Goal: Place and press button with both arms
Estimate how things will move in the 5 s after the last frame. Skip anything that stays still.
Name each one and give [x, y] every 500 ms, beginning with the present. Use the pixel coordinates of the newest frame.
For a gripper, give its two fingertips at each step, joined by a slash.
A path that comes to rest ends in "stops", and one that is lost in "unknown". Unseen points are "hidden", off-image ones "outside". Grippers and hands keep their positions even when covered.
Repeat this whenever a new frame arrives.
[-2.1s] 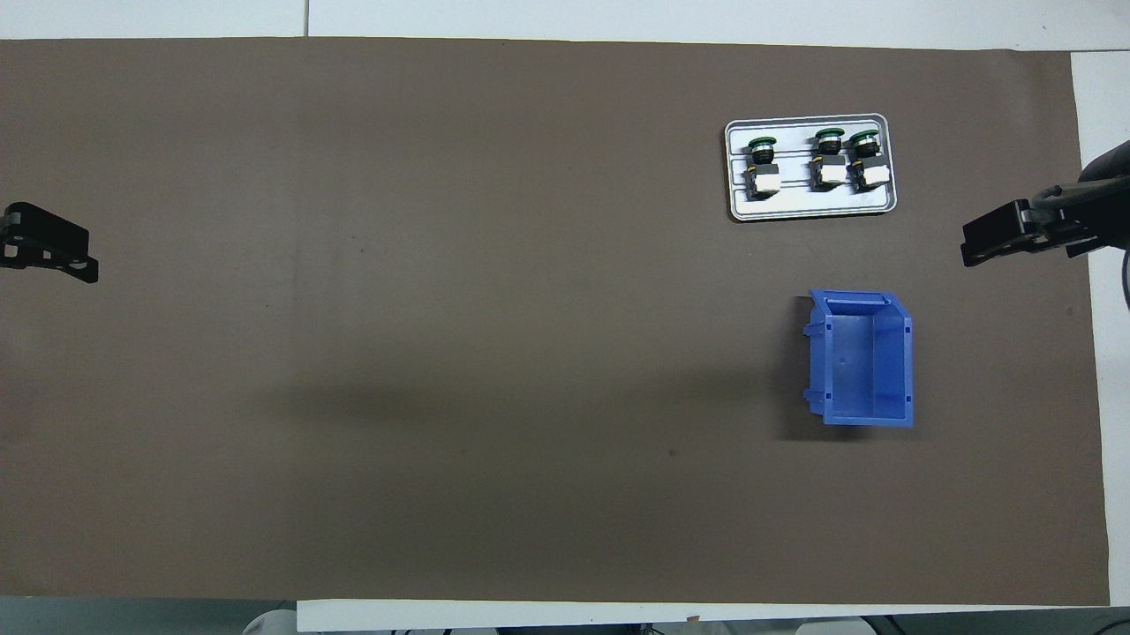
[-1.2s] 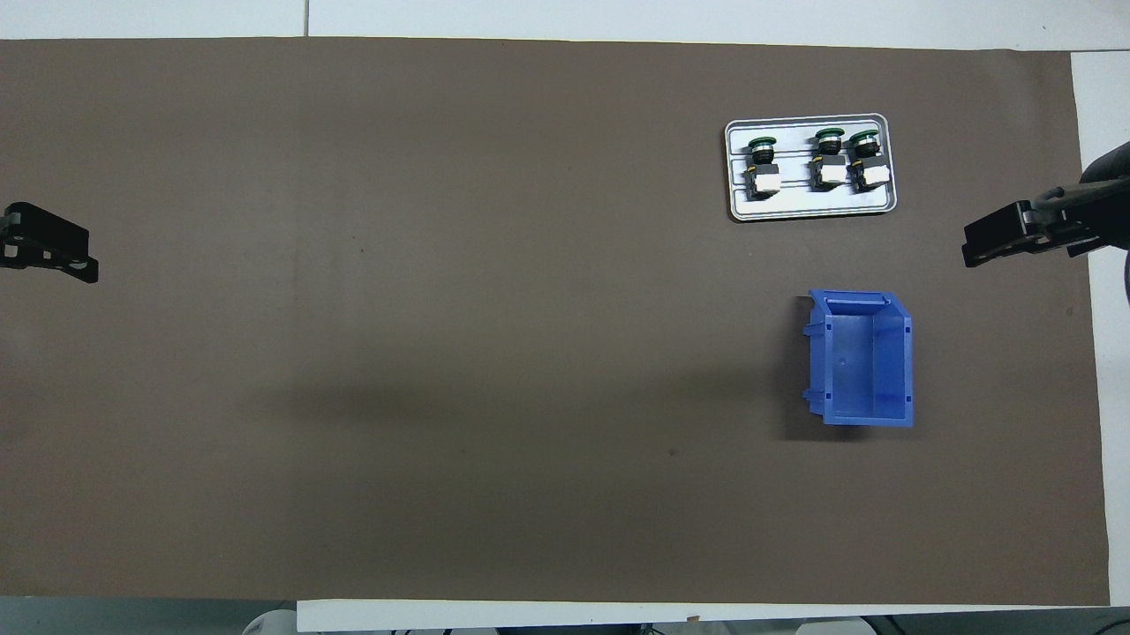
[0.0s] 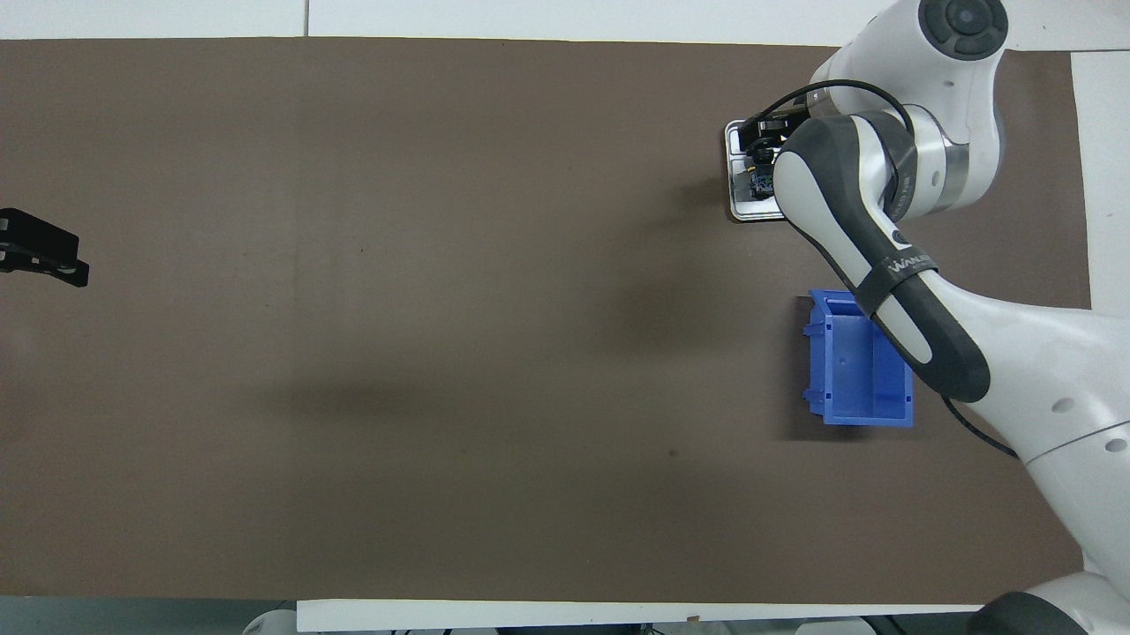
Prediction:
green push button switch: [763, 168] [763, 168] [763, 168] hidden hidden hidden hidden hidden [549, 314] stops
robot's left gripper: [74, 275]/outside [60, 274]/outside [69, 274]/outside [68, 275]/outside [68, 275]/outside [64, 270]/outside [65, 269]/outside [63, 269]/outside [64, 266]/outside [125, 261]/[27, 296] [216, 271]/[132, 327]
robot's right gripper: [810, 143]/[750, 150] [796, 156]/[740, 162] [788, 178]/[737, 184] [783, 173]/[756, 175] [696, 219]/[667, 208] [558, 313]/[543, 287] [536, 327]/[532, 300] [541, 336]/[537, 294] [661, 270]/[634, 200] [903, 260]/[829, 200] [1053, 266]/[951, 243]

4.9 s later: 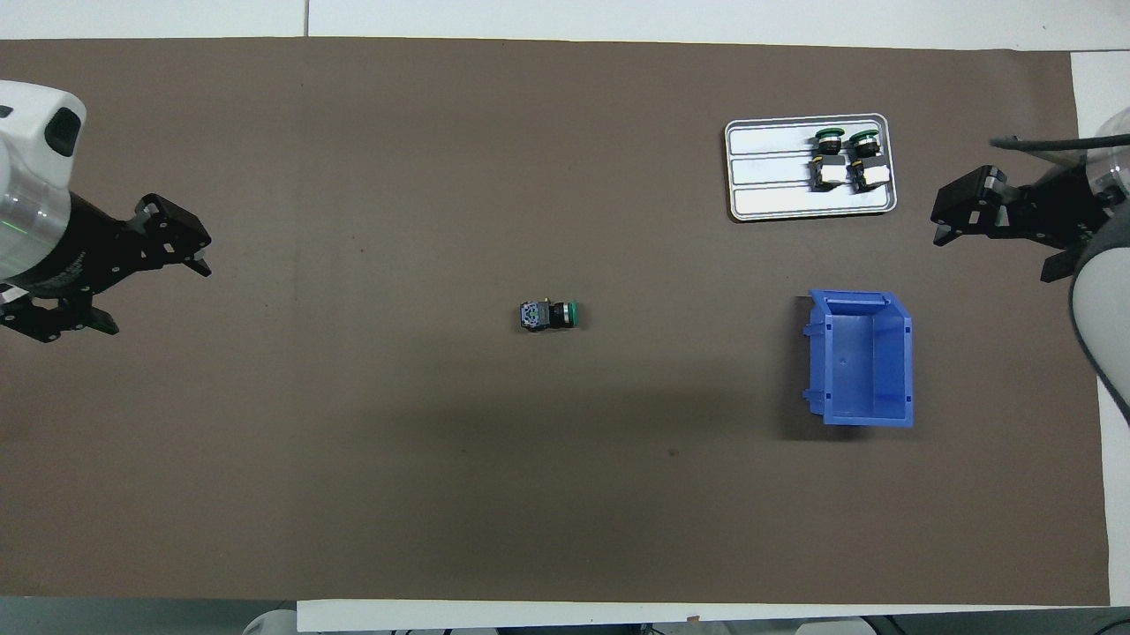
robot's left gripper: [201, 268]/[115, 323] [295, 287]/[222, 348] [372, 290]/[316, 357] [450, 281]/[438, 357] [497, 269]/[498, 339] [535, 288]/[541, 352] [556, 285]/[563, 342] [560, 289]/[566, 339] [558, 291]/[564, 338] [560, 295]/[565, 333] [561, 303]/[564, 325]
robot's right gripper: [1045, 269]/[944, 239] [1093, 262]/[991, 260] [1113, 267]/[1011, 264] [1092, 267]/[993, 271] stops

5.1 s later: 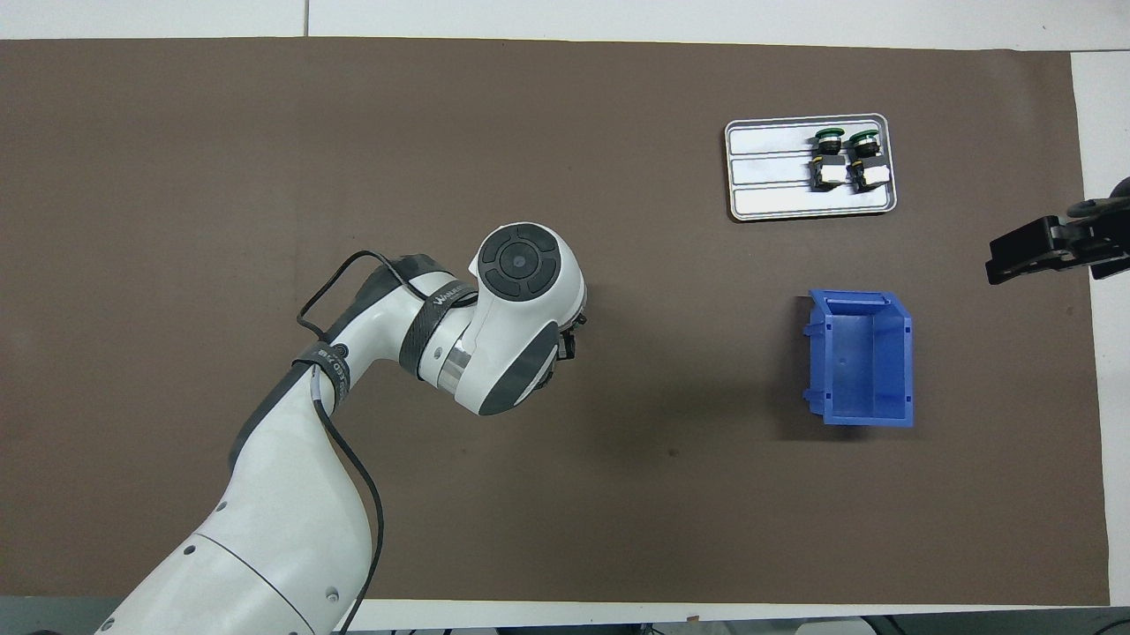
green push button switch: hidden [540, 300] [536, 279] [534, 269] [533, 265] [537, 278] [535, 286] [525, 297] [512, 298] stops
robot's left gripper: [561, 303]/[564, 324] [556, 287]/[559, 310] [530, 265]/[534, 288] [540, 249]/[547, 272] [532, 250]/[538, 273] [536, 264]/[540, 287] [534, 270]/[538, 293] [528, 285]/[532, 308] [511, 281]/[516, 304] stops

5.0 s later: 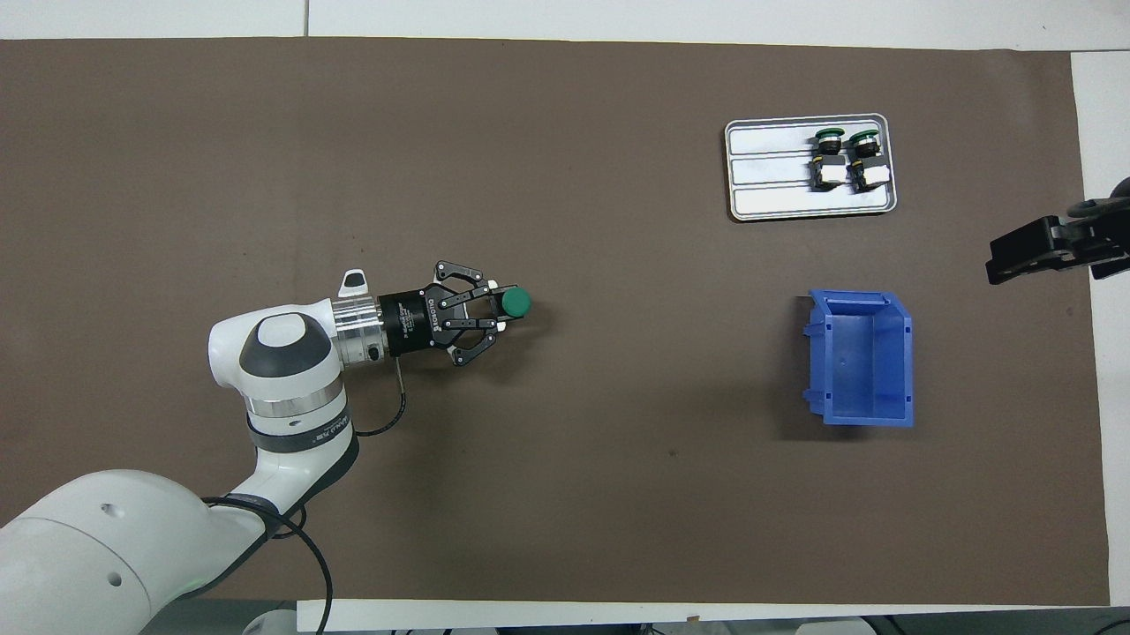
green push button switch: [512, 303] [503, 294] [493, 285] [484, 275] stops
robot's left gripper: [511, 287]/[516, 309] [491, 267]/[503, 313] [486, 260]/[503, 321] [481, 256]/[500, 320] [473, 262]/[485, 327] [465, 283]/[465, 307] [450, 266]/[447, 280] [461, 267]/[461, 268] [473, 267]/[473, 268] stops

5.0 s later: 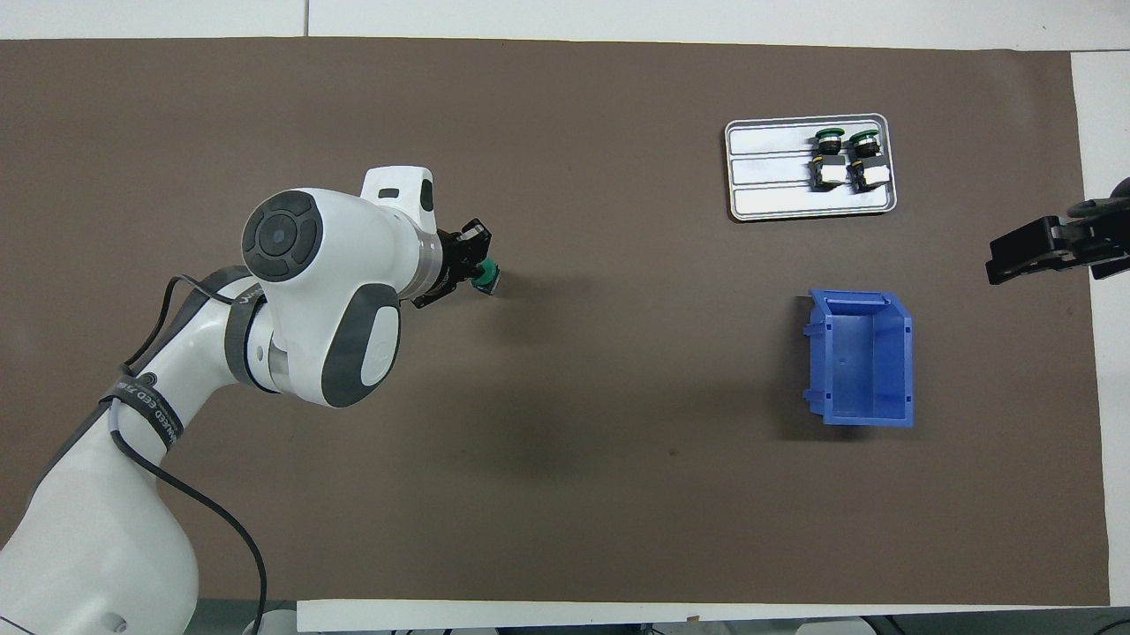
robot's left gripper: [475, 266]/[475, 267] [476, 268]/[475, 268] [474, 262]/[473, 262] [382, 247]/[376, 252] [259, 249]/[242, 265] [239, 244]/[185, 285] [125, 274]/[40, 306] [41, 285]/outside [45, 279]/outside [83, 276]/outside [92, 275]/outside
robot's right gripper: [1092, 269]/[994, 274] [1092, 269]/[994, 274] [1092, 269]/[994, 274] [1083, 271]/[985, 278] [990, 271]/[895, 271] [728, 277]/[642, 255] [568, 268]/[498, 238] [530, 272]/[467, 247] [520, 280]/[460, 259] [503, 290]/[456, 275] [525, 277]/[501, 274]

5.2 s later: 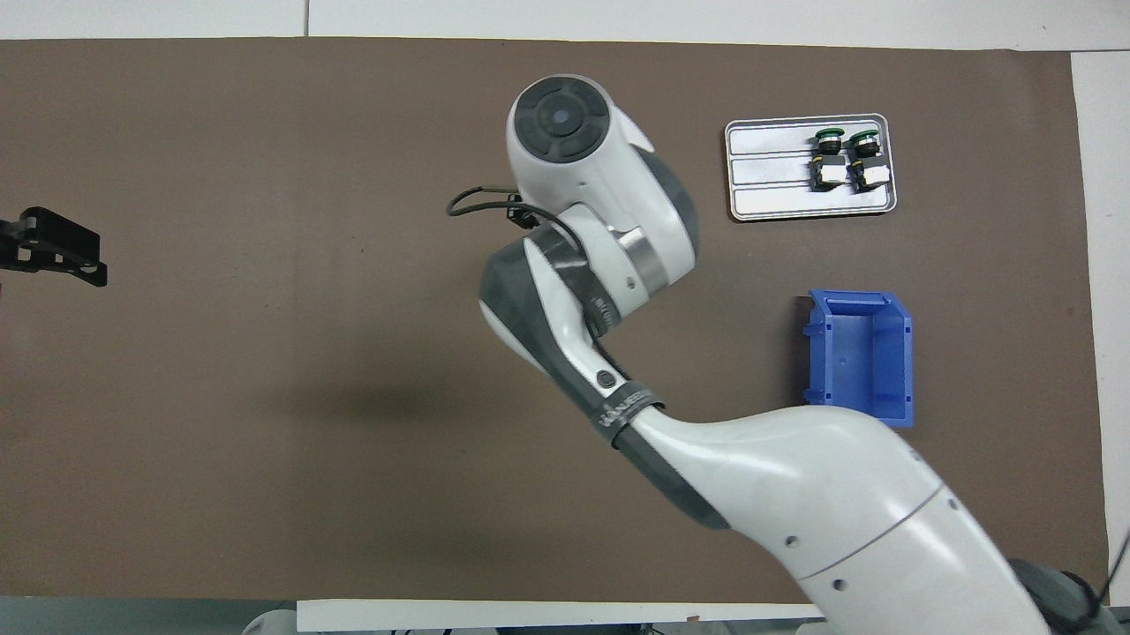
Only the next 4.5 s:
green push button switch: hidden hidden hidden hidden [867, 305] [863, 316] [861, 322] stops
robot's left gripper: [92, 275]/outside [92, 275]/outside [84, 275]/outside [76, 275]/outside [56, 274]/outside [62, 274]/outside [52, 276]/outside stops
robot's right gripper: [583, 231]/[557, 230] [749, 205]/[723, 208] [784, 224]/[758, 227] [845, 284]/[819, 287] [883, 309]/[859, 312] [873, 327]/[849, 331] [887, 329]/[843, 336] [917, 308]/[852, 318] [1017, 277]/[935, 288] [1126, 275]/[1029, 284]

